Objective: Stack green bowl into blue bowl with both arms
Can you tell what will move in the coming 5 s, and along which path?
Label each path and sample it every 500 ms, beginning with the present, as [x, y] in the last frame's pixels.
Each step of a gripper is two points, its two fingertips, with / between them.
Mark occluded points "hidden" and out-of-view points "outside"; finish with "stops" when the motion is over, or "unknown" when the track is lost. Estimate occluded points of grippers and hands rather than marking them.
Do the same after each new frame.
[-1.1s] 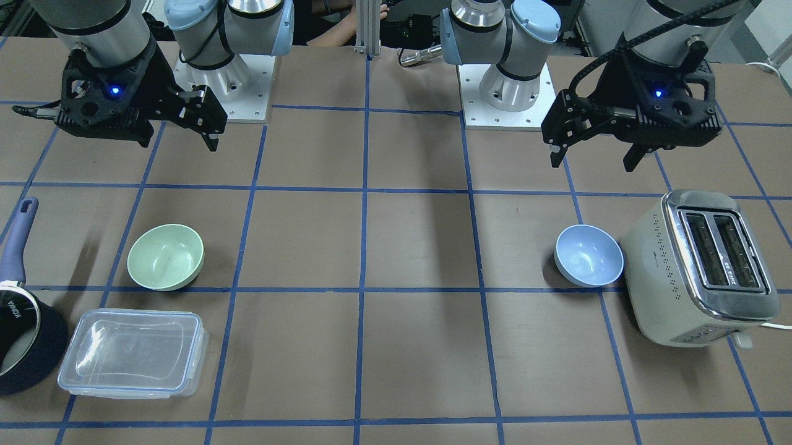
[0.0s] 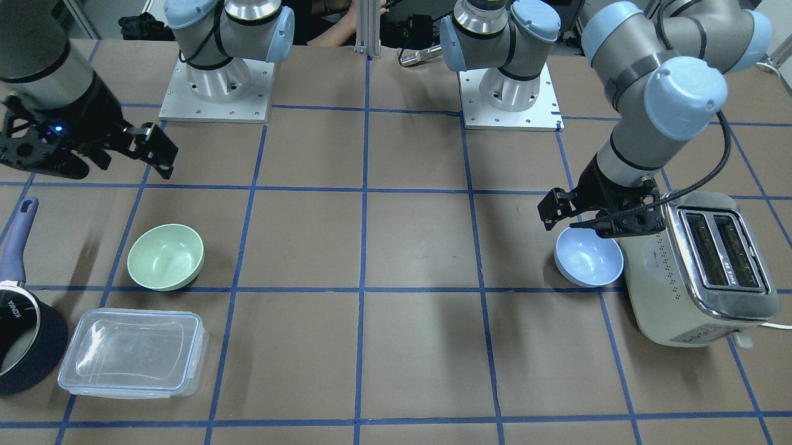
green bowl: [166, 257] [166, 257] [167, 254] [172, 245] [177, 236] [149, 234] [150, 234] [173, 235] [196, 236] [296, 246] [332, 256]
blue bowl: [589, 256] [589, 256] [580, 257] [548, 260] [516, 263] [429, 273] [385, 280] [373, 286] [360, 292] stops
robot's left gripper: [597, 222]/[549, 226] [576, 235]/[535, 241] [561, 251]/[535, 255] [548, 262]/[546, 262] [484, 263]/[481, 264] [383, 267]/[381, 267] [341, 287]/[339, 287] [360, 285]/[332, 284] [509, 269]/[452, 265] [582, 194]/[520, 189] [593, 167]/[529, 161]
robot's right gripper: [173, 174]/[115, 166] [138, 219]/[87, 216] [152, 243]/[105, 243] [167, 242]/[126, 243] [155, 241]/[146, 242] [127, 238]/[124, 239] [108, 235]/[105, 235] [120, 235]/[118, 235] [169, 238]/[166, 238] [264, 243]/[261, 242] [322, 256]/[320, 256]

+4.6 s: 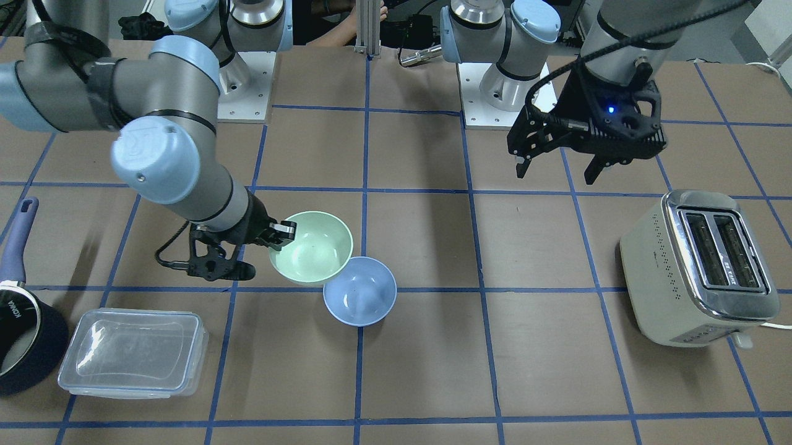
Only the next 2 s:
green bowl: [311, 247] [336, 258] [361, 268] [360, 276] [359, 284]
robot's left gripper: [584, 185]/[522, 180] [594, 168]/[531, 162] [595, 176]/[533, 172] stops
robot's right gripper: [276, 245]/[273, 244] [325, 257]/[323, 257] [331, 267]/[328, 267] [338, 276]/[312, 276] [296, 239]/[243, 236]

